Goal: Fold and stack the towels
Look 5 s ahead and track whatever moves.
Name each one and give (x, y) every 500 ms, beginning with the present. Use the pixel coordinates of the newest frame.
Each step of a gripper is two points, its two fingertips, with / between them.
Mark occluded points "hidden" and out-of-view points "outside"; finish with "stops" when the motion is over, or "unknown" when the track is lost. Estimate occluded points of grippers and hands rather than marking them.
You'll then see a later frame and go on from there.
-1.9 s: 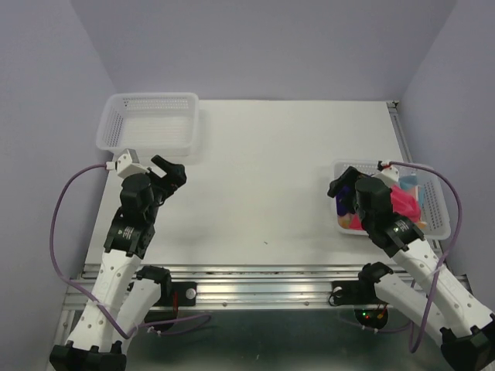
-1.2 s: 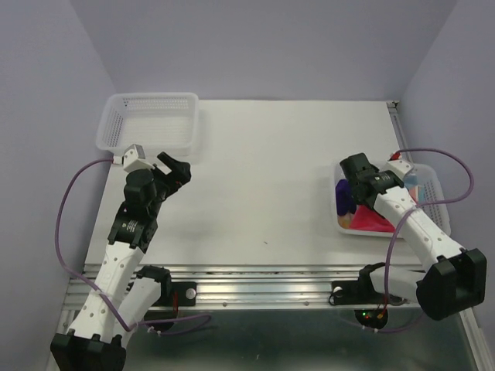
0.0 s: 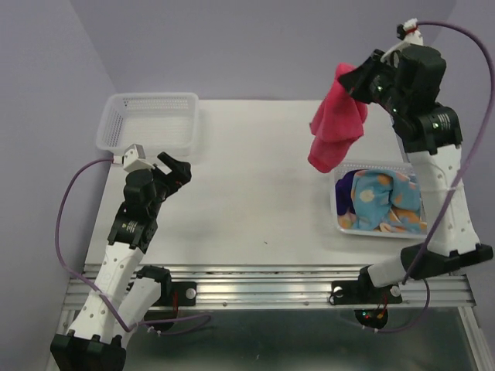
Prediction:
pink towel: (338, 122) (240, 147) (277, 156) (266, 159) (264, 159) (260, 169) (255, 186) stops
robot's left gripper: (168, 176)/(188, 164) (165, 180)/(185, 166) (166, 184)/(186, 169) (178, 182)/(197, 169) (216, 187)/(236, 178) (211, 182)/(231, 172) (195, 186)/(215, 174) (224, 220)/(247, 217) (235, 222)/(257, 222) (241, 224)/(257, 227) (246, 227)/(252, 228)
robot's right gripper: (341, 77)/(341, 77) (263, 120)/(263, 120) (256, 133)/(256, 133) (253, 139)/(273, 138) (275, 154)/(298, 154) (257, 183)/(278, 180) (220, 225)/(239, 216) (269, 206)/(293, 206) (280, 213)/(294, 214) (282, 213)/(285, 214) (282, 213)/(283, 214)

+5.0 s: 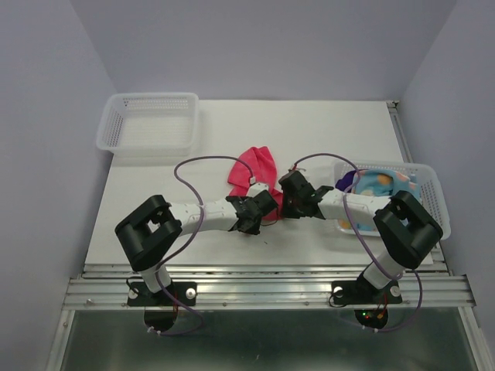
pink towel: (254, 188) (255, 187) (258, 186) (253, 174) (254, 160) (269, 154) (257, 170) (254, 151) (253, 100) (278, 117) (269, 154)
robot's left gripper: (246, 227)/(252, 229) (251, 228)/(251, 228) (242, 192)/(242, 192) (222, 126)/(222, 126) (214, 110)/(214, 110) (223, 124)/(223, 124) (215, 120)/(215, 120) (212, 79)/(212, 79) (214, 62)/(214, 62) (213, 91)/(213, 91) (203, 98)/(203, 98)
robot's right gripper: (282, 213)/(283, 214) (285, 215)/(286, 215) (289, 204)/(289, 204) (299, 121)/(299, 121) (312, 85)/(312, 85) (321, 91)/(321, 91) (327, 84)/(327, 84) (303, 57)/(303, 57) (319, 33)/(319, 33) (345, 50)/(345, 50) (370, 52)/(370, 52)

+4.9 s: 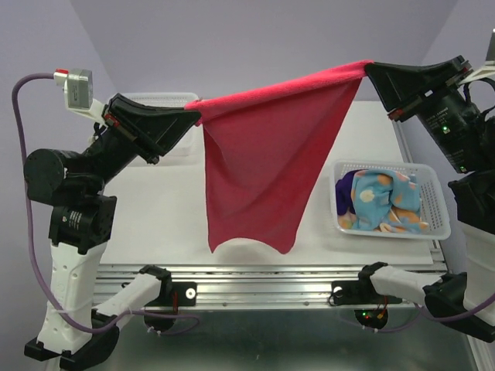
pink towel: (268, 152) (269, 162) (251, 133) (255, 126) (271, 99) (281, 188) (254, 170) (245, 150) (240, 151) (238, 159) (238, 160)
robot's left gripper: (202, 104)/(202, 104) (224, 84)/(224, 84) (227, 75)/(227, 75) (225, 80)/(225, 80) (182, 85)/(182, 85) (203, 107)/(203, 107) (225, 87)/(225, 87) (223, 84)/(223, 84) (217, 105)/(217, 105) (210, 120)/(210, 120) (208, 144)/(208, 144)
robot's right gripper: (368, 56)/(368, 56) (313, 59)/(313, 59) (303, 78)/(303, 78) (304, 69)/(304, 69) (392, 42)/(392, 42) (380, 72)/(380, 72) (316, 81)/(316, 81) (296, 86)/(296, 86) (293, 104)/(293, 104) (287, 130)/(287, 130) (280, 152)/(280, 152)

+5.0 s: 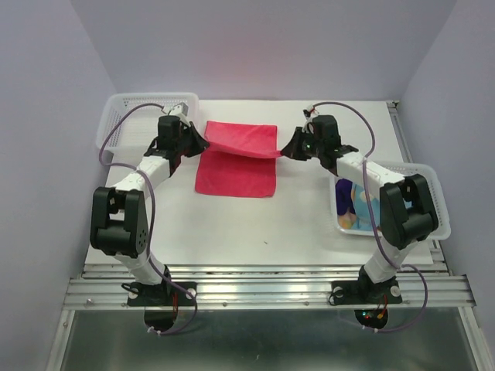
pink towel: (238, 160) (238, 162) (238, 162) (238, 162) (238, 162) (250, 175) (257, 180) stops
robot's left gripper: (208, 144)/(208, 144) (204, 153)/(204, 153) (201, 168)/(201, 168) (192, 178)/(206, 172) (195, 169)/(216, 162) (197, 159)/(218, 152) (215, 144)/(237, 141) (221, 144)/(239, 143) (222, 143)/(233, 143) (232, 144)/(232, 144) (232, 143)/(232, 143)
robot's right gripper: (280, 152)/(280, 152) (282, 163)/(282, 163) (275, 179)/(275, 179) (267, 185)/(278, 186) (237, 175)/(256, 171) (256, 199)/(275, 197) (265, 184)/(287, 183) (285, 147)/(307, 149) (286, 145)/(308, 147) (289, 148)/(302, 150) (295, 150)/(295, 150)

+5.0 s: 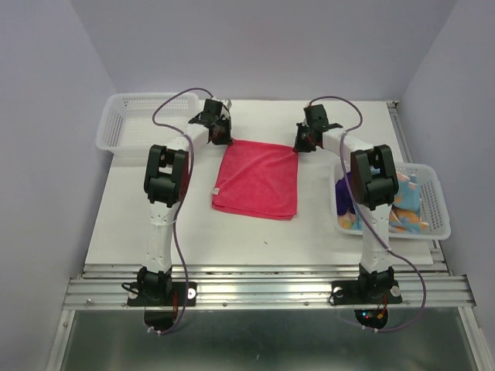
pink towel: (257, 180) (257, 183) (255, 194) (255, 198) (255, 200) (255, 200) (255, 200) (254, 199) (257, 199) (256, 192) (231, 158)
robot's left gripper: (232, 143)/(232, 143) (231, 146)/(231, 146) (225, 169)/(225, 169) (223, 181)/(223, 181) (220, 188)/(220, 188) (198, 203)/(218, 195) (206, 202)/(225, 195) (221, 198)/(222, 198) (223, 197)/(223, 197) (227, 177)/(227, 177) (221, 133)/(221, 133)
robot's right gripper: (295, 150)/(295, 150) (292, 155)/(292, 155) (290, 178)/(290, 178) (291, 184)/(291, 184) (289, 196)/(289, 196) (282, 212)/(297, 213) (278, 208)/(299, 208) (291, 217)/(291, 217) (292, 221)/(297, 221) (281, 206)/(303, 205) (288, 199)/(311, 197)

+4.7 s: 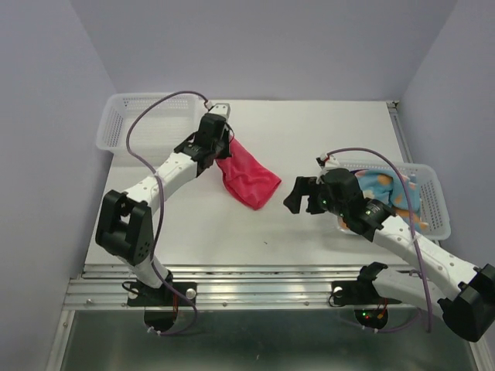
pink towel: (246, 175) (219, 144) (199, 122) (190, 113) (173, 118) (165, 131) (158, 131) (153, 132) stops
robot's left gripper: (226, 149)/(226, 149) (212, 117)/(212, 117) (189, 82)/(189, 82) (167, 81)/(167, 81) (140, 99)/(140, 99) (142, 115)/(142, 115) (133, 113)/(133, 113) (115, 111)/(140, 115) (127, 86)/(154, 81) (210, 163)/(234, 161) (204, 163)/(229, 159)
robot's right gripper: (285, 200)/(307, 198) (289, 199)/(313, 196) (289, 199)/(313, 197) (290, 199)/(314, 197) (290, 201)/(315, 199) (291, 201)/(315, 200) (291, 202)/(315, 200) (291, 202)/(316, 200) (311, 181)/(338, 187) (367, 174)/(390, 191) (383, 178)/(384, 179)

